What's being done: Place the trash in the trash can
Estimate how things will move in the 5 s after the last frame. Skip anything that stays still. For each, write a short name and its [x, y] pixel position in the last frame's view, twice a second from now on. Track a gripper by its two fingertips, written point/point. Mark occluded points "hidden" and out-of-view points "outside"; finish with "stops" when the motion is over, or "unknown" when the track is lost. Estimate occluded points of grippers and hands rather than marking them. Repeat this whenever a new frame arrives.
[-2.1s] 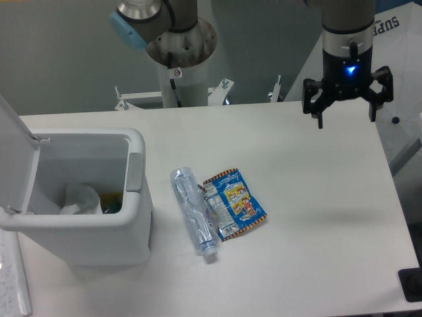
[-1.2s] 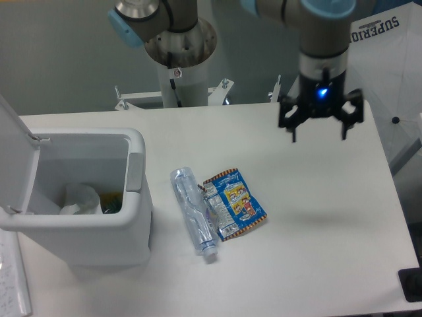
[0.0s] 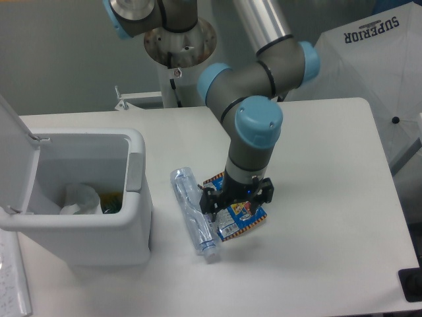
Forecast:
clear plastic bottle: [194, 212] [194, 212] [194, 212] [194, 212] [194, 212] [194, 212] [194, 212] [195, 213] [196, 213] [201, 215] [208, 219]
gripper: [251, 213]/[214, 220] [235, 220]/[200, 225] [229, 223]/[193, 228] [225, 227]/[190, 232] [225, 229]/[190, 234] [225, 229]/[191, 235] [225, 229]/[191, 235] [224, 230]/[192, 235] [219, 232]/[194, 236] [217, 233]/[196, 236] [224, 237]/[202, 240]

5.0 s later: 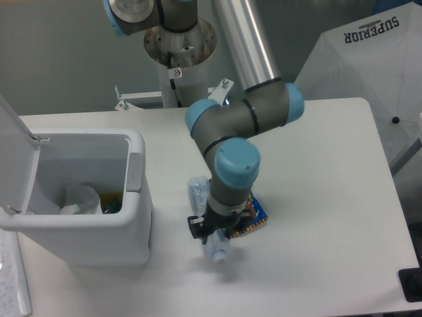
clear plastic bottle: [208, 219] [274, 247] [288, 232] [221, 193] [134, 164] [95, 166] [108, 203] [112, 213] stops
gripper: [224, 237]/[202, 240] [299, 245]/[270, 249] [326, 216]/[286, 217] [247, 167]/[204, 162] [148, 145]/[108, 135] [109, 138]/[72, 127] [111, 139]/[55, 120] [197, 138]/[142, 133] [282, 146]/[240, 153] [278, 180]/[244, 190] [253, 202]/[220, 212]

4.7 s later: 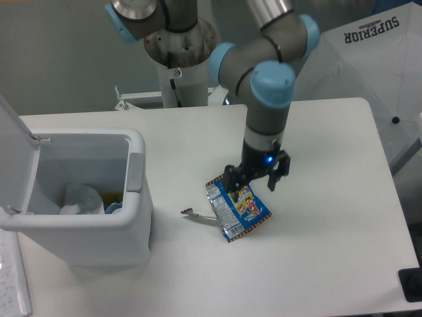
blue snack wrapper: [237, 205] [237, 205] [237, 206] [236, 208] [236, 210] [236, 210] [231, 197] [226, 183] [189, 167] [89, 148] [61, 146]
gripper: [270, 189]/[237, 199] [247, 208]/[215, 218] [240, 213]/[208, 224] [237, 214]/[206, 225] [225, 218]/[211, 223] [219, 224]/[219, 224] [250, 232]/[250, 232] [262, 190]/[262, 190] [167, 126]/[167, 126] [45, 105]/[45, 105] [26, 109]/[26, 109]

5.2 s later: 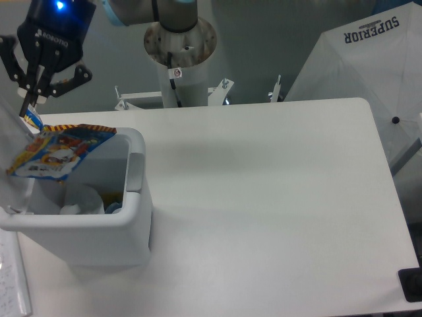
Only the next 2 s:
blue snack wrapper: [59, 151] [69, 169] [83, 192] [94, 205] [94, 205]
gripper: [26, 117]/[26, 117] [42, 144]/[42, 144] [79, 183]/[55, 177] [101, 173]/[42, 159] [270, 151]/[217, 161]

